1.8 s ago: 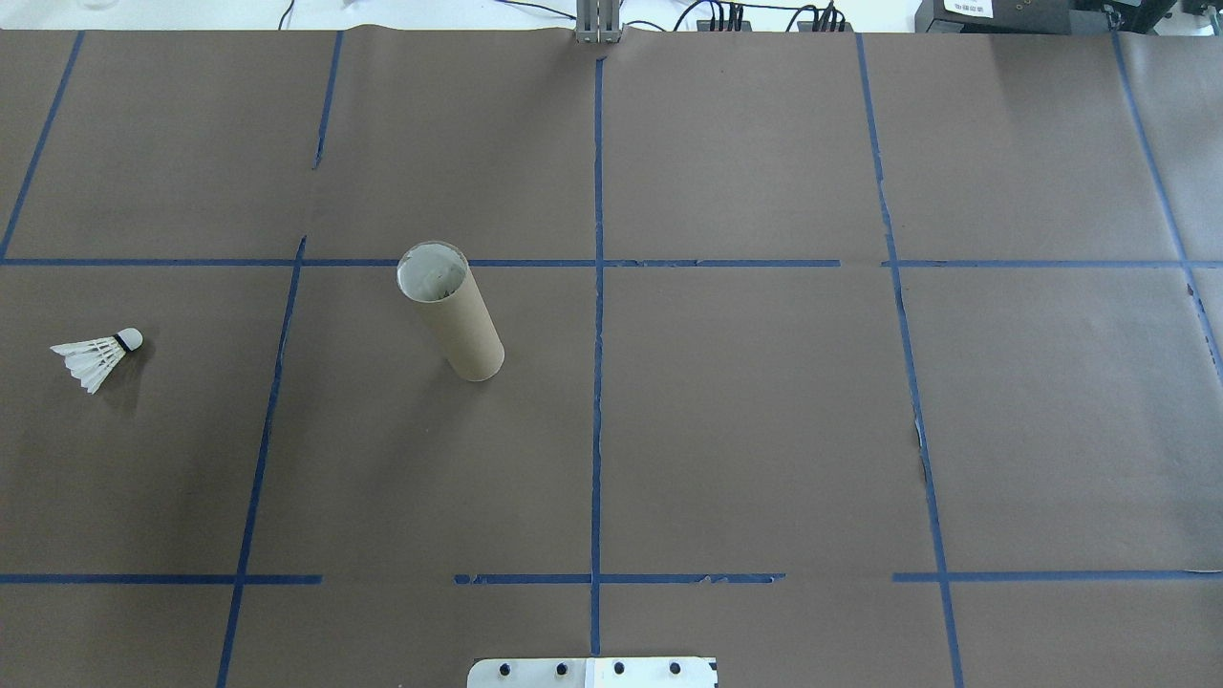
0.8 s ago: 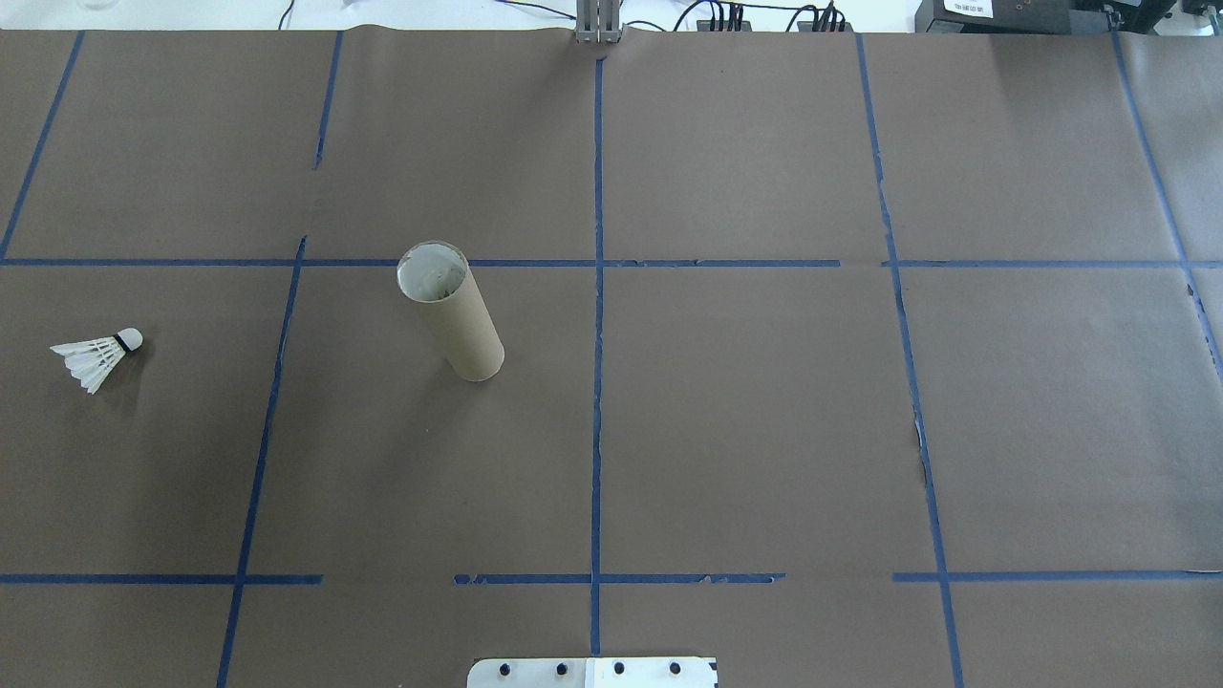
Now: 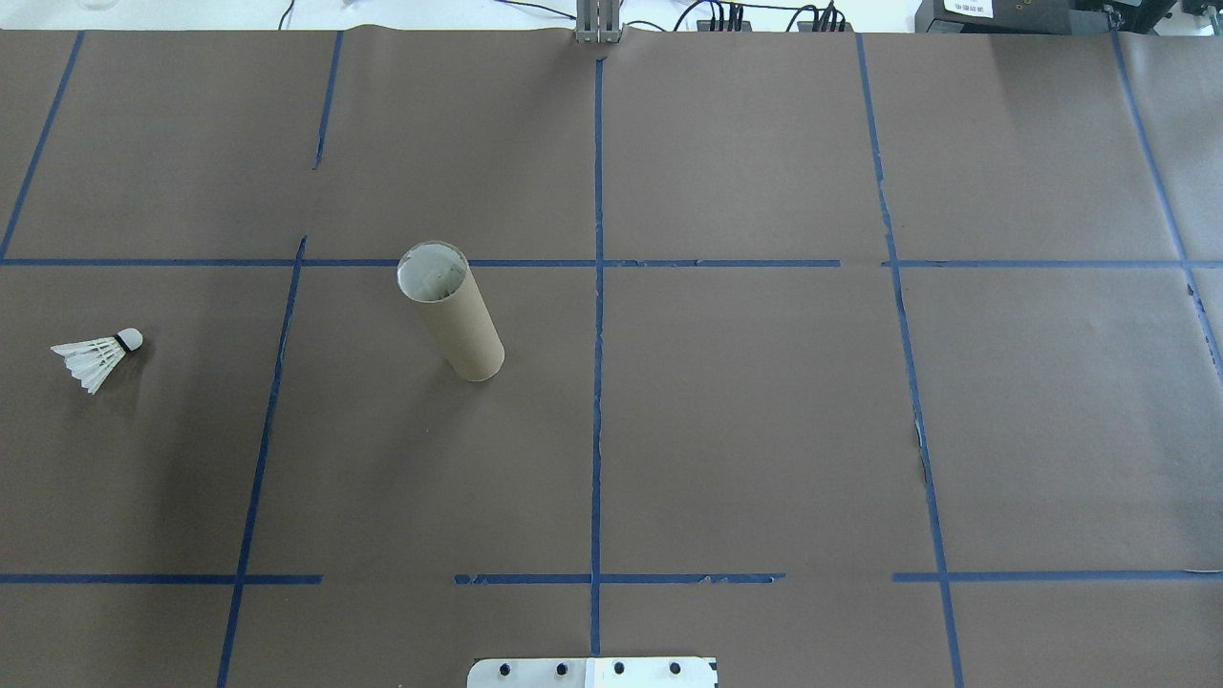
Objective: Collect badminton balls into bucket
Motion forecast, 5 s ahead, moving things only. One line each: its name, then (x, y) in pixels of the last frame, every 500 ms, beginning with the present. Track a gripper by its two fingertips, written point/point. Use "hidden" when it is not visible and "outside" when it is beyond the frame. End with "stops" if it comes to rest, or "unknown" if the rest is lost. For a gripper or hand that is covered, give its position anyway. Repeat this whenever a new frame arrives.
black robot gripper: outside outside outside outside outside (25, 323)/(6, 369) (65, 325)/(45, 367) (95, 325)/(74, 364) (113, 329)/(96, 357) (113, 340)/(106, 353) (127, 350)/(123, 358)

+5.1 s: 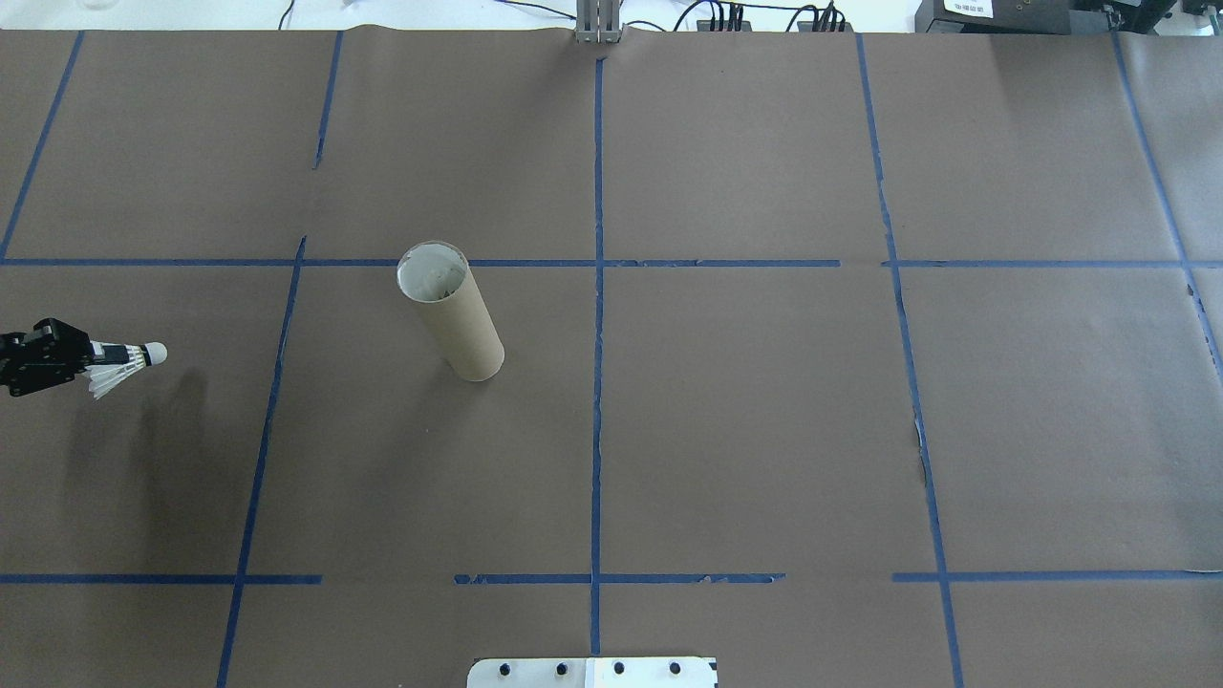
white feather shuttlecock: (120, 365) (127, 324) (133, 298) (145, 269) (176, 224) (203, 164) (256, 166) (287, 190) (340, 206) (389, 218) (416, 239)
black robot gripper: (130, 352)/(126, 359) (135, 309)/(131, 317) (142, 283)/(138, 290) (159, 254)/(155, 263) (198, 209)/(194, 218) (235, 147)/(229, 157) (293, 153)/(286, 161) (331, 184)/(323, 190) (382, 206)/(373, 210) (420, 221)/(410, 223) (435, 242)/(426, 243)

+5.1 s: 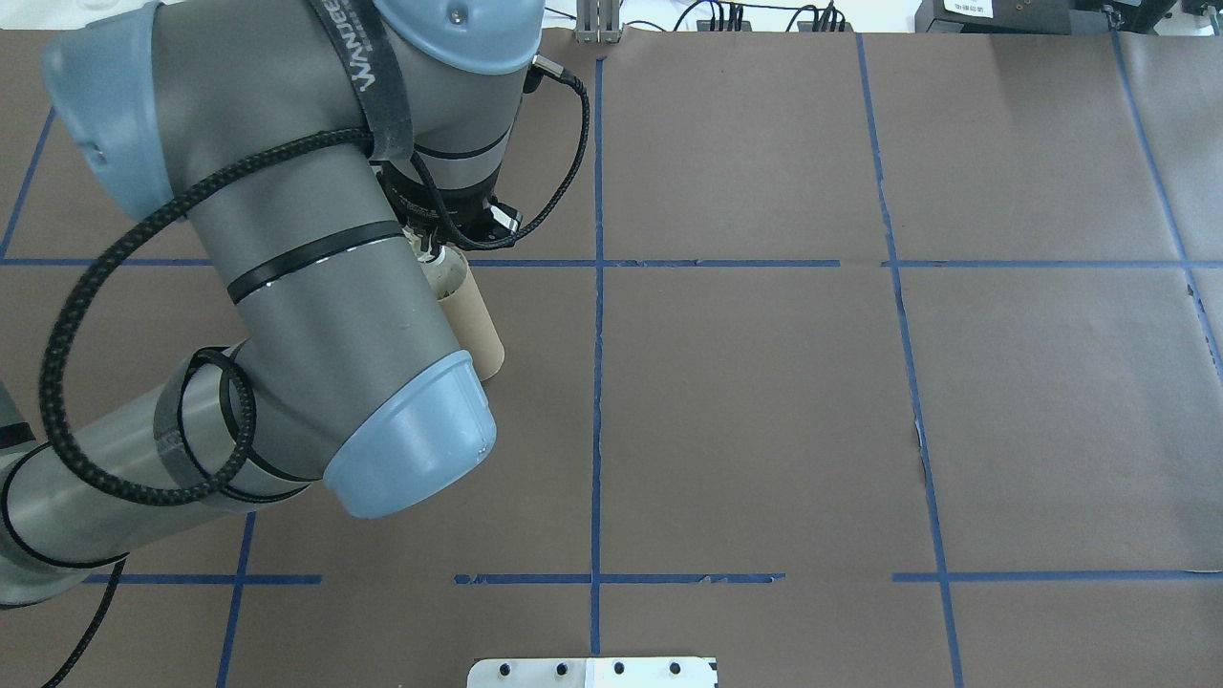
white feather shuttlecock: (420, 243) (432, 266) stops
black robot gripper: (438, 245)/(428, 247) (461, 255)/(438, 252) (493, 264)/(464, 261) (460, 245)/(436, 244) (362, 170)/(347, 186) (238, 120)/(228, 136) (128, 126)/(119, 141) outside outside outside outside

